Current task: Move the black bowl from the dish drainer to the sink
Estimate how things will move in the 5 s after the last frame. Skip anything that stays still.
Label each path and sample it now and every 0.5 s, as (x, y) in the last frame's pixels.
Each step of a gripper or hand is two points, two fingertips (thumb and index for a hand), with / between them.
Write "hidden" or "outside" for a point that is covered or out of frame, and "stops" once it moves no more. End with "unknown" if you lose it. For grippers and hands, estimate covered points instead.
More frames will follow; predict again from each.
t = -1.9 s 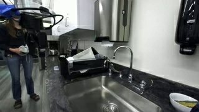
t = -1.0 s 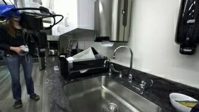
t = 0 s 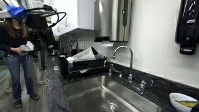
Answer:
operator's hand: (22, 49)/(25, 53) (22, 49)/(25, 53) (19, 49)/(21, 53) (2, 49)/(5, 53) outside (4, 49)/(6, 52) outside outside outside outside outside
gripper: (51, 53)/(40, 51) (61, 47)/(48, 48) (66, 44)/(56, 42) (67, 41)/(63, 37) (70, 42)/(68, 37) (71, 42)/(69, 38) (73, 47)/(72, 42) (75, 46)/(75, 42) (79, 49)/(79, 45) (83, 49)/(83, 45) (83, 49)/(84, 45)

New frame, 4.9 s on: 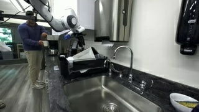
black rectangular bowl: (90, 56) (90, 56) (90, 56) (90, 56) (90, 56) (91, 55) (91, 53) (91, 51) (89, 47) (89, 45) (87, 45)
bystander's left hand: (42, 41)/(44, 43) (42, 41)/(44, 43) (42, 41)/(43, 43) (42, 41)/(43, 43) (42, 41)/(43, 43) (40, 41)/(42, 43) (39, 41)/(40, 43) (36, 41)/(38, 43) (31, 39)/(33, 41) (28, 38)/(29, 40) (28, 37)/(29, 39)
bystander's right hand: (45, 36)/(47, 37) (45, 36)/(47, 37) (45, 36)/(47, 37) (45, 36)/(46, 37) (44, 36)/(46, 37) (44, 36)/(46, 38) (44, 37)/(45, 38) (43, 38)/(44, 39) (41, 40)/(39, 42) (40, 39)/(37, 41) (39, 38)/(36, 40)
gripper: (83, 49)/(84, 45) (83, 49)/(84, 45) (83, 49)/(84, 45) (84, 50)/(85, 45) (85, 51)/(87, 47) (86, 53)/(88, 49) (88, 51)/(89, 49) (89, 47)/(89, 45) (89, 43)/(89, 42) (89, 41)/(89, 39) (87, 41)/(88, 40)

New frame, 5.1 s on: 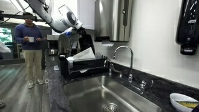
black rectangular bowl: (87, 45) (83, 45) (78, 45) (80, 43) (81, 42) (81, 40) (80, 38) (81, 36) (83, 35) (85, 33) (86, 35)
bystander's right hand: (39, 38)/(36, 40) (39, 39)/(37, 40) (40, 40)/(38, 41) (39, 36)/(37, 37) (38, 34)/(36, 35) (35, 33)/(34, 34) (33, 33)/(31, 34) stops
gripper: (87, 41)/(88, 40) (84, 40)/(84, 38) (78, 40)/(78, 38) (79, 38)/(79, 37) (81, 36)/(80, 35) (79, 35)/(79, 33) (79, 32)/(79, 31) (79, 28)/(79, 27) (81, 25)/(81, 23) (84, 27)/(84, 25) (84, 29)/(84, 28)

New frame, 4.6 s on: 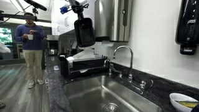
black rectangular bowl: (85, 33) (86, 36) (87, 39) (88, 42) (88, 46) (89, 50) (90, 55) (94, 63) (98, 71) (99, 77) (99, 83)
bystander's left hand: (27, 35)/(28, 37) (27, 35)/(29, 37) (28, 35)/(29, 37) (28, 35)/(30, 37) (28, 35)/(30, 37) (28, 35)/(30, 37) (29, 35)/(30, 37) (28, 35)/(29, 37) (22, 34)/(24, 36) outside outside
bystander's right hand: (31, 32)/(30, 34) (32, 32)/(31, 34) (32, 32)/(31, 34) (33, 32)/(32, 34) (33, 32)/(32, 34) (33, 32)/(33, 34) (34, 32)/(33, 34) (37, 33)/(36, 34) (30, 27)/(29, 27) outside outside
gripper: (84, 27)/(84, 26) (84, 30)/(84, 29) (86, 33)/(86, 32) (88, 38)/(89, 38) (90, 45)/(90, 44) (90, 46)/(90, 45) (90, 49)/(91, 48) (94, 58)/(94, 57) (97, 64)/(98, 63) (101, 72)/(101, 71) (101, 76)/(101, 75)

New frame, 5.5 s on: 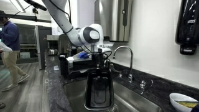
black rectangular bowl: (99, 90) (99, 95) (99, 99) (101, 99) (102, 98) (103, 100) (104, 104) (107, 107) (108, 108) (109, 110) (110, 111)
bystander's left hand: outside outside outside (2, 30)/(3, 32) (9, 30)/(11, 32) (16, 31)/(18, 33) (21, 31)/(23, 33) (27, 32)/(29, 34) (28, 32)/(30, 34) (29, 32)/(30, 34) (30, 32)/(31, 34)
bystander's right hand: outside outside outside outside (16, 31)/(14, 33) (24, 32)/(23, 34) (29, 32)/(27, 34) (34, 32)/(32, 34) (35, 33)/(33, 34) stops
gripper: (99, 81)/(99, 80) (99, 85)/(99, 83) (99, 89)/(99, 88) (100, 89)/(100, 87) (100, 88)/(101, 87) (101, 89)/(101, 88) (100, 97)/(100, 96) (102, 102)/(102, 101) (103, 104)/(103, 102) (104, 106)/(103, 104) (105, 105)/(102, 100)

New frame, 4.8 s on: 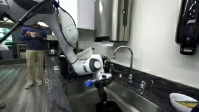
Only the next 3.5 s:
gripper: (105, 107)/(102, 103) (105, 101)/(102, 97) (106, 97)/(102, 92) (103, 93)/(99, 89) (99, 87)/(94, 84) (92, 81)/(87, 78) (83, 74)/(77, 71) (79, 73)/(73, 69)

